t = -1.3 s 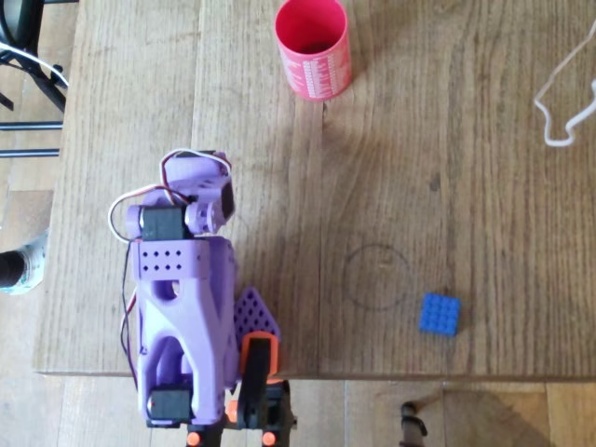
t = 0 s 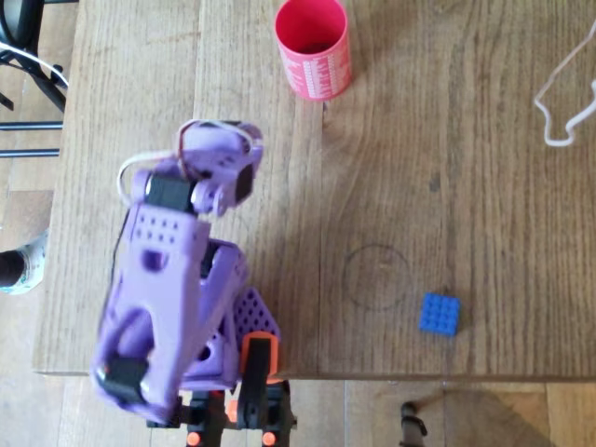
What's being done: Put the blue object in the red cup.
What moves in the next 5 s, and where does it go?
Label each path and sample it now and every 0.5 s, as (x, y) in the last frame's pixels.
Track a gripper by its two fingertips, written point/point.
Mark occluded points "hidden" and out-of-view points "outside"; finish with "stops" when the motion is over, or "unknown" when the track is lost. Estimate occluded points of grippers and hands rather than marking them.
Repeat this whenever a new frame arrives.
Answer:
blue toy brick: (440, 314) (440, 314) (440, 314) (440, 314) (440, 314) (440, 314) (439, 314) (435, 314) (420, 310) (435, 312) (458, 224)
purple robot gripper: (240, 166)/(242, 160) (329, 225)/(333, 223) (417, 285)/(424, 285) (425, 281)/(431, 281) (432, 277)/(438, 276) (439, 276)/(445, 276) (437, 289)/(456, 290) (408, 299)/(478, 303) (403, 306)/(463, 313) (417, 307)/(455, 310) (442, 224)/(476, 214)

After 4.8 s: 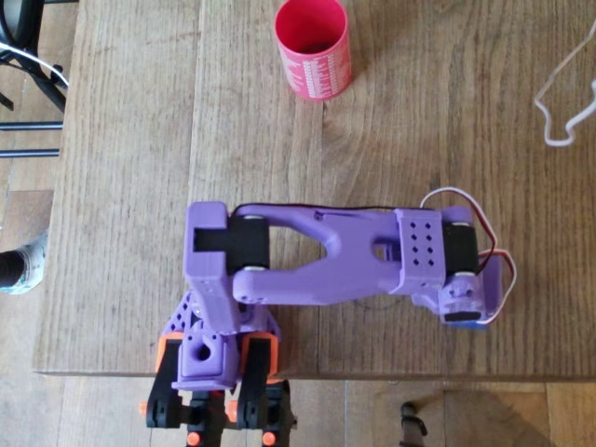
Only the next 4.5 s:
blue toy brick: (468, 308) (434, 104) (259, 7) (285, 30) (311, 53) hidden hidden hidden hidden hidden
purple robot gripper: (449, 304)/(486, 305) (421, 111)/(449, 86) (255, 20)/(260, 0) (279, 25)/(285, 0) (303, 29)/(311, 0) (268, 21)/(273, 0) (218, 11)/(219, 0) (161, 29)/(158, 21) (172, 96)/(169, 86) (207, 142)/(207, 134)

